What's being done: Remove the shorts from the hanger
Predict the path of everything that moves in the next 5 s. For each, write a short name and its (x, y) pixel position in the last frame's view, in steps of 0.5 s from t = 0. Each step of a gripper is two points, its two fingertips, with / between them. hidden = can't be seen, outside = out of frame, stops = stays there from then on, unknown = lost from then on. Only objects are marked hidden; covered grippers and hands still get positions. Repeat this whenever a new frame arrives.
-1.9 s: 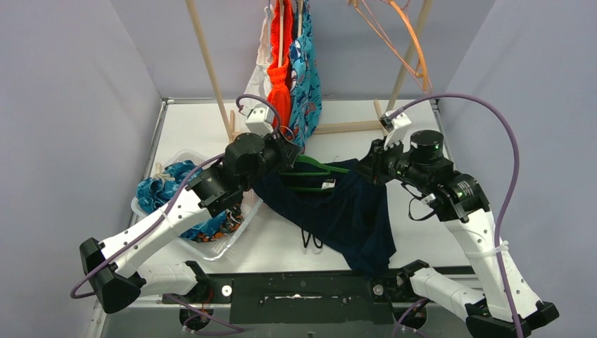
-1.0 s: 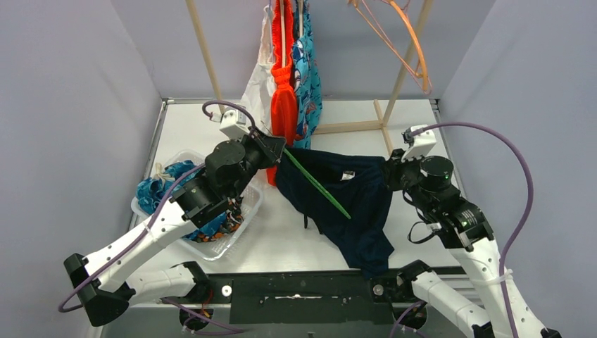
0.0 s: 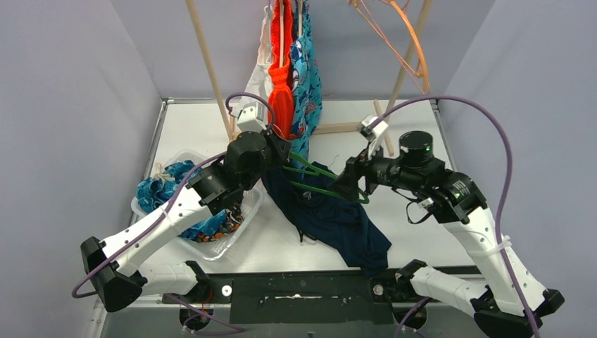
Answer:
green plastic hanger: (312, 176) (315, 182) (317, 188) (339, 184) (360, 148) (367, 114) (362, 82) (359, 51) (364, 31) stops
robot's left gripper: (288, 142)/(288, 142) (290, 144)/(290, 144) (290, 155)/(305, 156) (284, 170)/(301, 176) (263, 176)/(285, 179) (253, 178)/(275, 178) (266, 184)/(287, 185) (270, 183)/(290, 184) (273, 181)/(293, 183) stops
robot's right gripper: (329, 185)/(343, 170) (338, 187)/(338, 186) (349, 196)/(350, 196) (374, 209)/(375, 208) (392, 183)/(393, 183) (382, 143)/(382, 143) (381, 107)/(381, 107) (381, 79)/(381, 79) (381, 61)/(382, 61) (378, 69)/(381, 68) (376, 85)/(393, 82)

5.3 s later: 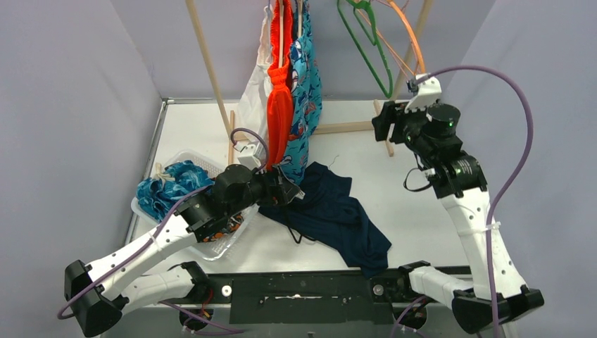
navy blue shorts: (326, 216) (326, 216) (326, 216) (326, 216) (326, 217) (330, 217) (334, 224) (332, 228) (326, 229) (312, 223) (299, 219)
robot's left gripper: (278, 187)/(297, 188) (278, 201)/(297, 199) (288, 213)/(307, 207) (298, 207)/(315, 193) (289, 210)/(303, 196) (306, 204)/(307, 204) (303, 220)/(305, 220) (300, 218)/(313, 211) (309, 222)/(309, 222) (302, 205)/(303, 205) (301, 184)/(302, 184)
robot's right gripper: (376, 119)/(397, 116) (349, 198)/(368, 198) (329, 202)/(347, 201) (331, 219)/(348, 215) (334, 218)/(353, 215) (340, 215)/(346, 214) (332, 214)/(342, 211) (323, 232)/(324, 232) (323, 231)/(326, 229) (343, 200)/(360, 197) (347, 194)/(366, 194)

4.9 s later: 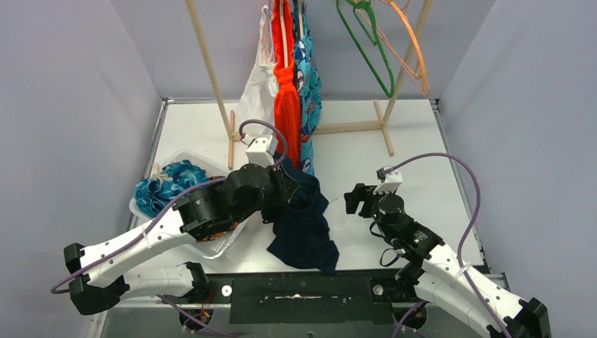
navy blue shorts: (299, 218) (298, 227) (297, 237) (294, 237) (286, 234) (242, 190) (187, 151) (190, 175) (191, 189) stops
robot's left gripper: (295, 182)/(296, 183) (312, 233)/(313, 233) (303, 227)/(323, 233) (307, 230)/(309, 230) (281, 199)/(284, 199) (223, 155)/(227, 154) (153, 110)/(157, 108) (178, 159)/(182, 158) (175, 188)/(178, 186) (182, 198)/(184, 195) (155, 185)/(165, 173)
robot's right gripper: (347, 194)/(367, 193) (363, 193)/(383, 197) (366, 196)/(386, 202) (368, 195)/(388, 201) (370, 194)/(389, 200) stops

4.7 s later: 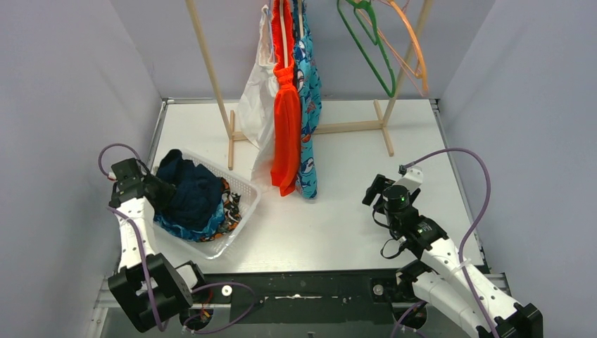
light wooden hanger: (300, 15) (300, 15) (300, 15) (300, 15) (300, 15) (300, 15) (300, 15) (301, 15) (304, 17) (303, 17) (314, 18)
robot's left gripper: (175, 195)/(177, 192) (144, 172)/(156, 159) (197, 186)/(205, 178) (196, 192)/(205, 183) (189, 186)/(203, 176) stops
robot's right gripper: (370, 190)/(391, 197) (370, 190)/(390, 197) (368, 190)/(388, 196) (362, 178)/(385, 181) (346, 166)/(369, 166) (327, 127)/(355, 122) (308, 92)/(337, 87) (297, 69)/(324, 66) (313, 66)/(332, 64) (306, 59)/(321, 56) (311, 59)/(321, 57)

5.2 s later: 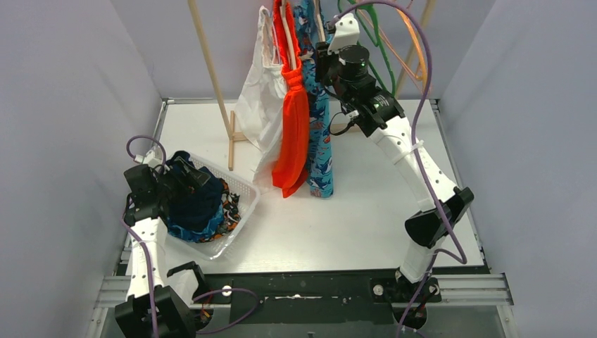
turquoise shark-print shorts: (316, 101) (332, 106) (339, 109) (341, 106) (341, 104) (338, 102) (335, 100) (332, 97) (329, 95) (331, 96) (329, 91)
light wooden hanger: (319, 19) (347, 16) (346, 17) (343, 19) (341, 22) (338, 26) (336, 28) (333, 27) (330, 26) (333, 26) (335, 20)
robot's right gripper: (321, 59)/(331, 58) (341, 50)/(351, 49) (343, 47)/(353, 45) (349, 38)/(358, 36) (347, 35)/(356, 33) (354, 47)/(359, 47) (351, 68)/(362, 66) (347, 68)/(349, 67) (342, 67)/(345, 66) (344, 65)/(346, 65) (345, 57)/(347, 57)

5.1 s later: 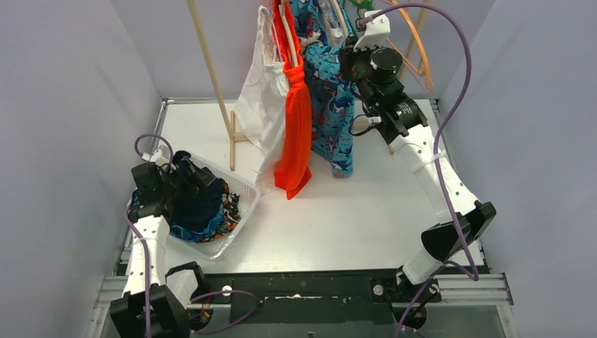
turquoise shark-print shorts: (328, 90) (337, 112) (346, 135) (352, 158) (348, 178) (355, 182) (376, 190) (347, 207) (340, 210) stops
light wooden hanger: (336, 18) (348, 56) (361, 95) (370, 133) (362, 164) (369, 157) (389, 149) (334, 192) (320, 198) stops
robot's left gripper: (197, 186)/(213, 177) (197, 186)/(213, 177) (198, 186)/(213, 176) (205, 184)/(221, 176) (253, 185)/(271, 185) (290, 183)/(309, 187) (289, 169)/(309, 173) (291, 168)/(310, 173) (297, 178)/(315, 182) (300, 178)/(311, 180) (305, 179)/(307, 179)
robot's right gripper: (344, 48)/(346, 48) (350, 68)/(352, 67) (364, 109)/(366, 109) (384, 182)/(386, 182) (374, 200)/(376, 200) (384, 196)/(386, 196) (409, 193)/(411, 192) (363, 217)/(364, 217) (348, 216)/(349, 215) stops

